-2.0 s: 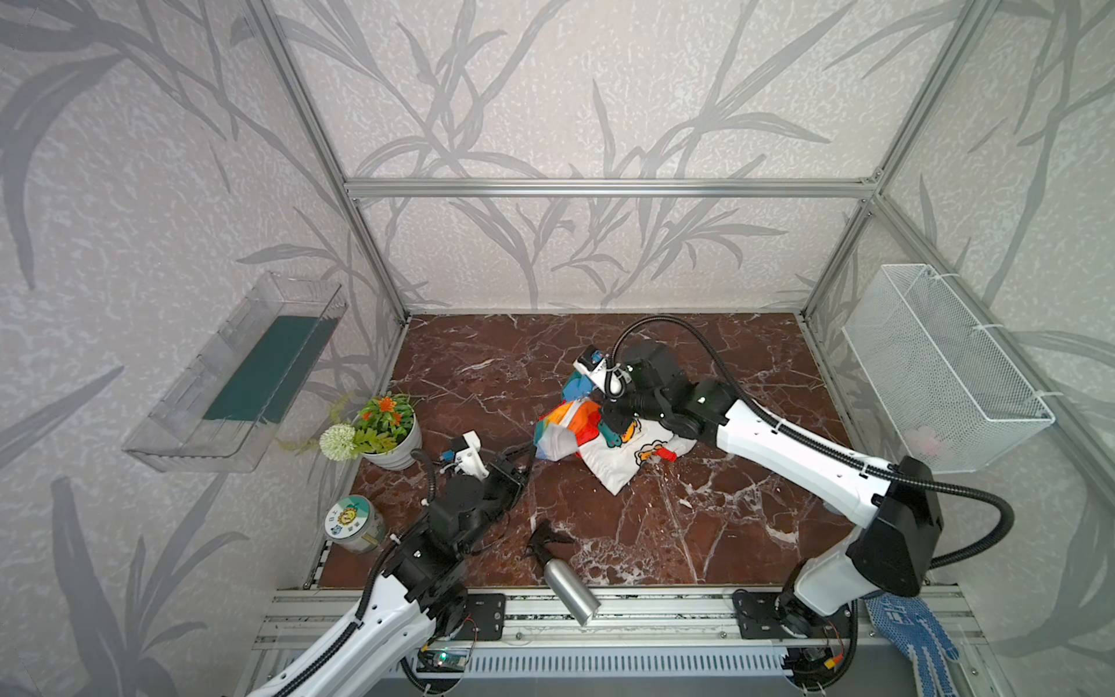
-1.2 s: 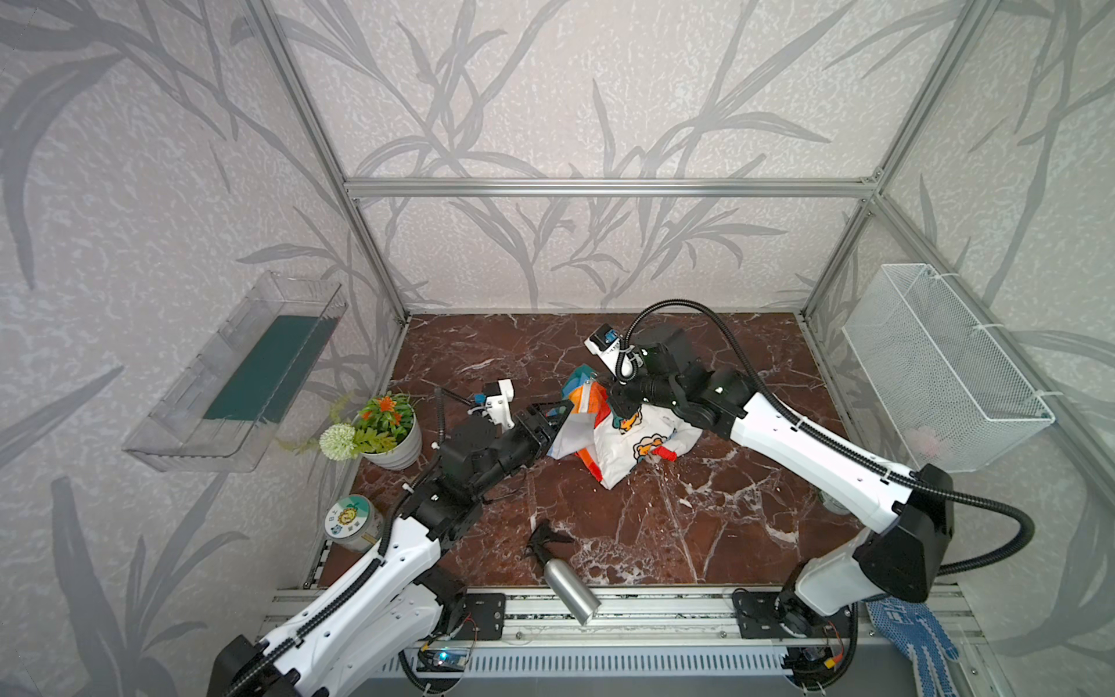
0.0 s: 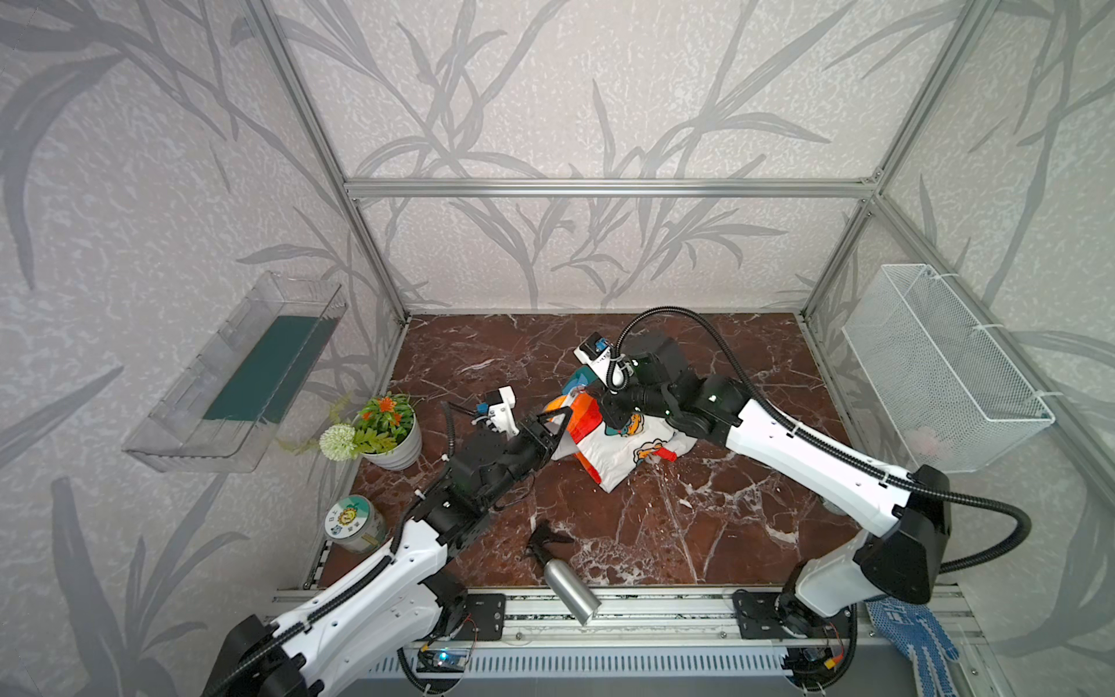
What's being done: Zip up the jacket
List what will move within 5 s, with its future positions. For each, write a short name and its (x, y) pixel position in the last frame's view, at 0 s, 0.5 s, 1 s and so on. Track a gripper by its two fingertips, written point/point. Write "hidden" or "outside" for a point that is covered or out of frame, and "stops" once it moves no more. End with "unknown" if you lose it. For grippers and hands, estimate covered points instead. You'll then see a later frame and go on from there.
colorful cartoon jacket: (622, 427) (608, 437) (613, 411) (625, 399) (624, 430) (614, 430) stops
robot's left gripper: (568, 411)/(568, 411) (543, 437)/(544, 437) (562, 383)/(562, 383) (575, 324)/(576, 324) (530, 443)/(530, 443) (515, 472)/(515, 471) (513, 471)/(513, 470) (513, 471)/(513, 470) (513, 469)/(513, 468) stops
robot's right gripper: (589, 388)/(589, 388) (586, 392)/(586, 392) (623, 346)/(623, 346) (695, 305)/(696, 305) (611, 428)/(612, 427) (554, 426)/(570, 422) (544, 442)/(567, 440) (537, 434)/(557, 435) (545, 434)/(561, 433) (540, 446)/(554, 441) (550, 446)/(560, 440)

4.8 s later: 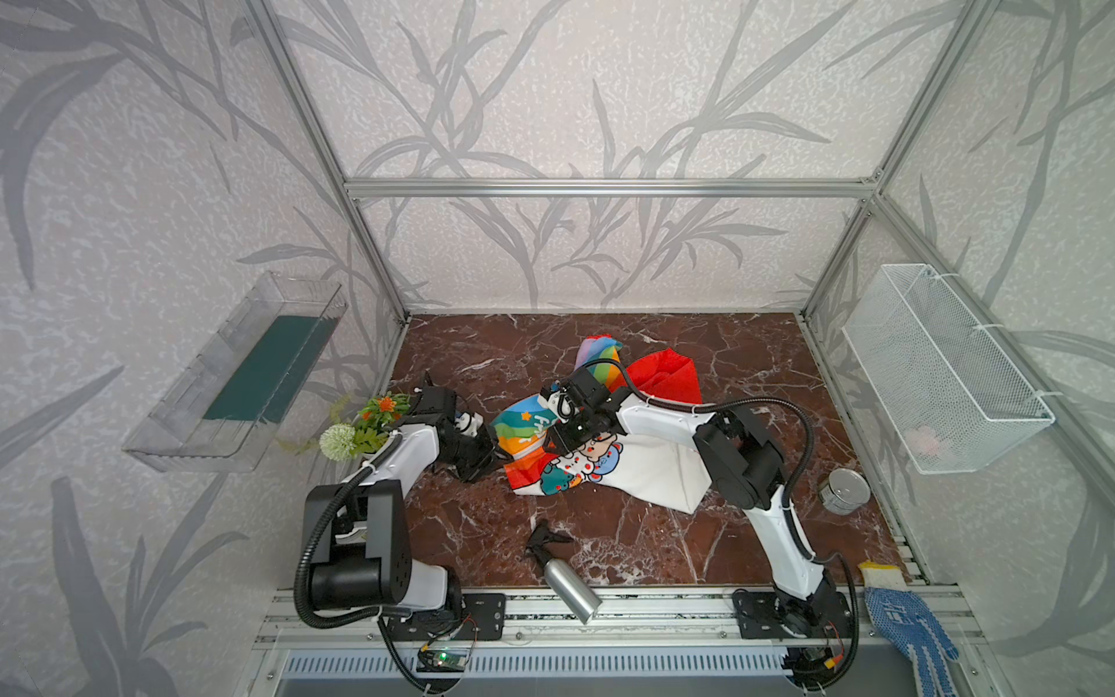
robot's right gripper: (545, 449)/(557, 442) (557, 444)/(567, 434) (555, 446)/(563, 433) (549, 444)/(555, 433) (541, 446)/(548, 432) (543, 442)/(549, 429) (538, 440)/(542, 427) (538, 442)/(541, 430) (541, 439)/(543, 433) (544, 439)/(546, 433) (556, 428)/(558, 421)

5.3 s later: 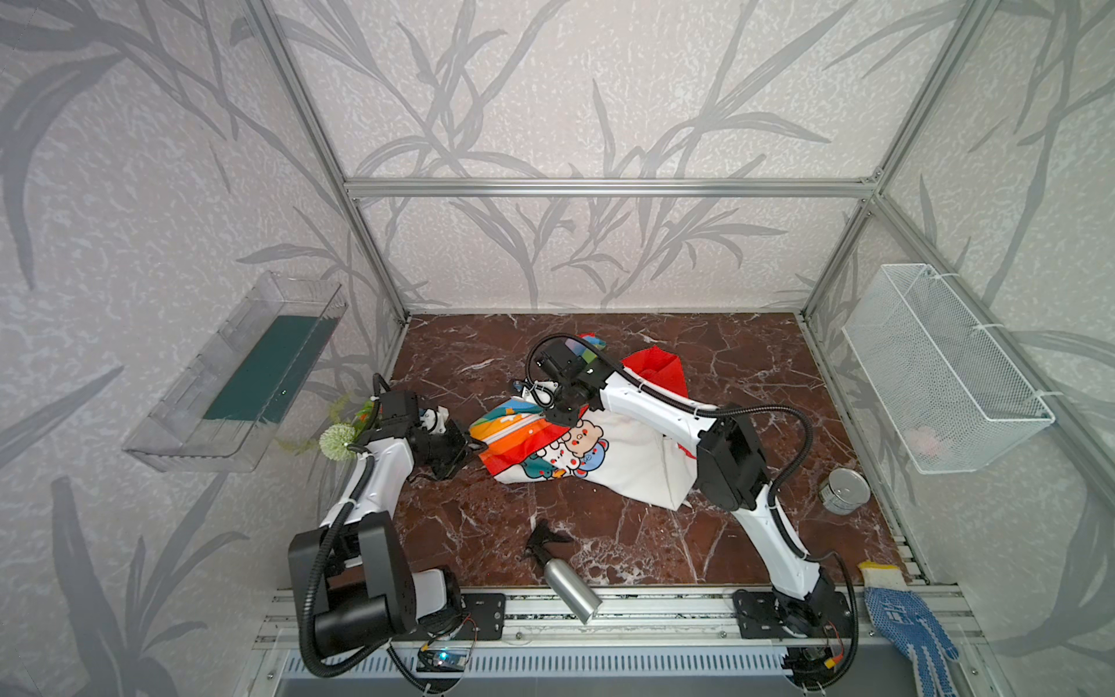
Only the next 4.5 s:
robot's left gripper: (485, 447)/(485, 447) (475, 431)/(476, 430) (482, 405)/(482, 405) (484, 406)/(484, 406) (498, 417)/(498, 416) (470, 443)/(500, 414) (449, 389)/(489, 378) (430, 398)/(474, 392) (440, 416)/(481, 410) (437, 409)/(478, 403)
robot's right gripper: (552, 411)/(553, 404) (569, 390)/(571, 383) (607, 355)/(610, 347) (629, 365)/(632, 358) (638, 378)/(640, 371) (634, 402)/(656, 367) (697, 408)/(740, 393) (717, 420)/(761, 415) (711, 419)/(752, 413) (712, 409)/(752, 402)

